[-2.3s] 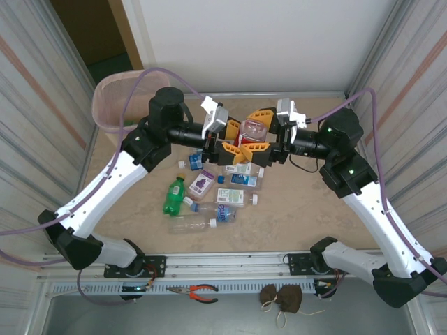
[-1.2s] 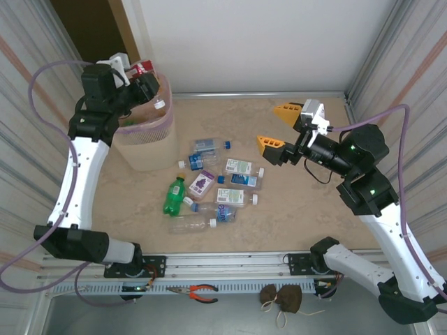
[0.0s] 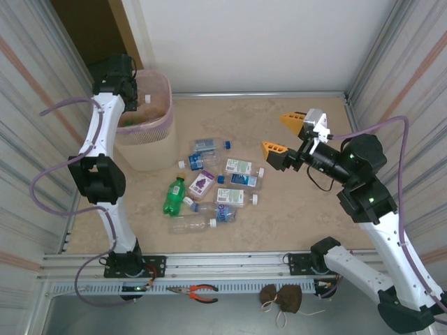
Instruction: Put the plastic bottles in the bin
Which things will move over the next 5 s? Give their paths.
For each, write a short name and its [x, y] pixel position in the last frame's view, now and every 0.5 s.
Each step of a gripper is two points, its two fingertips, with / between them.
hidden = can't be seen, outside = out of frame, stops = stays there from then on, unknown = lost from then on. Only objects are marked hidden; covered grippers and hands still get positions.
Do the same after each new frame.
red-labelled tea bottle: [124, 99] [129, 111] stops
robot's left gripper: [129, 104]/[129, 93] [134, 119]/[133, 106] [136, 120]/[134, 101] [129, 99]/[130, 78] [141, 80]/[154, 70] [174, 127]/[191, 132] [167, 178]/[183, 184] [167, 184]/[184, 188] [168, 189]/[185, 192] [169, 191]/[185, 193] [170, 192]/[184, 194]

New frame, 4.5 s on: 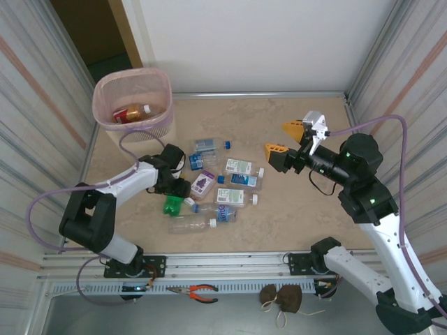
green soda bottle: [175, 195] [174, 196] [178, 179] [175, 135] [155, 93] [141, 90] [144, 109] [146, 117] [148, 118] hidden hidden
robot's left gripper: [169, 191]/[185, 194] [170, 192]/[184, 194] [175, 176]/[188, 177] [177, 134]/[189, 137] [145, 81]/[159, 81] [133, 88]/[146, 87] [141, 118]/[153, 116] [140, 126]/[155, 124] [135, 117]/[153, 114] [139, 106]/[156, 106] [176, 125]/[187, 139]

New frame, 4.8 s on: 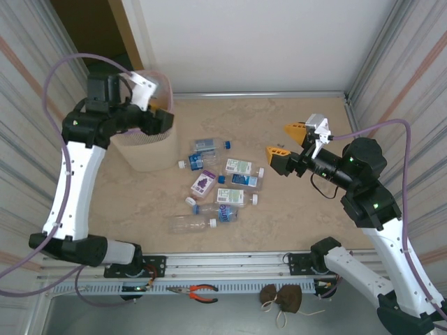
clear unlabelled bottle with white cap: [191, 224] [191, 224] [191, 224] [191, 224] [191, 224] [191, 224] [191, 225] [190, 215] [190, 174] [172, 151] [153, 127]
robot's left gripper: [159, 108]/[173, 117] [189, 164]/[194, 183] [190, 204]/[189, 226] [188, 209]/[186, 234] [187, 212]/[185, 235] [186, 216]/[184, 237] [186, 221]/[185, 237] [187, 212]/[187, 228] [184, 173]/[190, 187] [169, 111]/[182, 120] [136, 93]/[149, 91]
robot's right gripper: [268, 147]/[284, 129] [269, 146]/[285, 128] [269, 146]/[285, 128] [267, 149]/[284, 131] [268, 152]/[285, 134] [268, 154]/[284, 136] [274, 157]/[291, 138] [275, 159]/[292, 140] [278, 154]/[294, 135] [274, 148]/[290, 131] [269, 148]/[284, 130]

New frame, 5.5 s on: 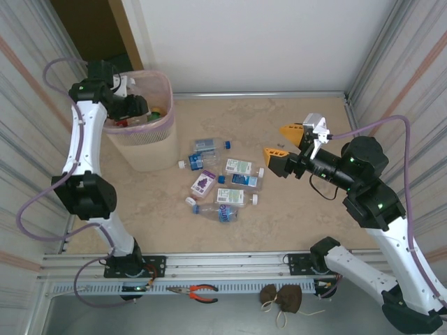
clear unlabelled bottle with white cap: [135, 104] [135, 116] [135, 117] [135, 117] hidden hidden hidden hidden hidden hidden hidden
round water bottle with blue label and light-blue cap: [217, 212] [217, 212] [217, 212] [217, 212] [217, 212] [217, 212] [217, 212] [217, 212] [217, 213] [214, 207] [211, 166]
robot's left gripper: [132, 114]/[145, 110] [131, 128]/[147, 124] [123, 117]/[143, 113] [136, 109]/[152, 108] [139, 102]/[155, 102] [142, 110]/[157, 110] [140, 109]/[156, 109] [141, 109]/[156, 109] [140, 109]/[156, 109] [143, 107]/[158, 107] [158, 101]/[168, 102]
robot's right gripper: [265, 148]/[280, 130] [265, 148]/[280, 130] [266, 148]/[281, 130] [266, 148]/[281, 131] [247, 162]/[260, 146] [225, 200]/[232, 181] [222, 217]/[228, 199] [222, 226]/[227, 209] [225, 228]/[228, 216] [220, 218]/[224, 207] [215, 181]/[222, 169]

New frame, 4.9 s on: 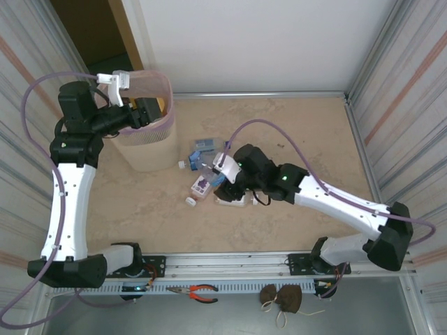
round water bottle with blue label and light-blue cap: [210, 171] [216, 145] [215, 141] [215, 141] [205, 131] [151, 106] [123, 102] [121, 116] [120, 118] [120, 120] [118, 121]
robot's left gripper: [153, 101]/[163, 103] [187, 105]/[199, 108] [205, 109]/[217, 113] [214, 113]/[220, 115] [196, 97]/[204, 99] [134, 75]/[143, 75] [105, 70]/[114, 69] [114, 95]/[122, 94] [119, 105]/[130, 103] [112, 101]/[130, 99] [119, 107]/[128, 106]
robot's right gripper: [216, 189]/[222, 177] [214, 165]/[223, 154] [213, 159]/[222, 149] [213, 157]/[222, 147] [216, 159]/[231, 142] [230, 153]/[247, 137] stops

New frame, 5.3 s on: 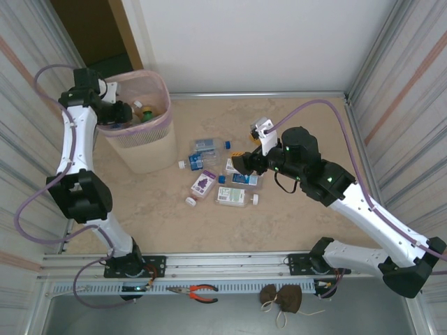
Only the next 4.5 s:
square clear bottle with white-green label: [235, 197] [235, 197] [235, 197] [235, 197] [235, 197] [234, 200] [230, 182] [227, 163] [235, 136] [238, 129]
robot's left gripper: [122, 117]/[129, 116] [123, 110]/[132, 108] [125, 102]/[134, 101] [130, 108]/[139, 107] [131, 107]/[139, 106] [132, 107]/[140, 105] [133, 108]/[141, 106] [152, 99]/[162, 107] [189, 103]/[196, 129] [226, 112]/[224, 147]
robot's right gripper: [233, 153]/[250, 138] [240, 157]/[255, 146] [255, 202]/[261, 186] [257, 209]/[260, 191] [251, 210]/[254, 192] [250, 212]/[251, 200] [248, 208]/[250, 199] [239, 186]/[243, 176] [236, 161]/[240, 150] [234, 157]/[238, 144]

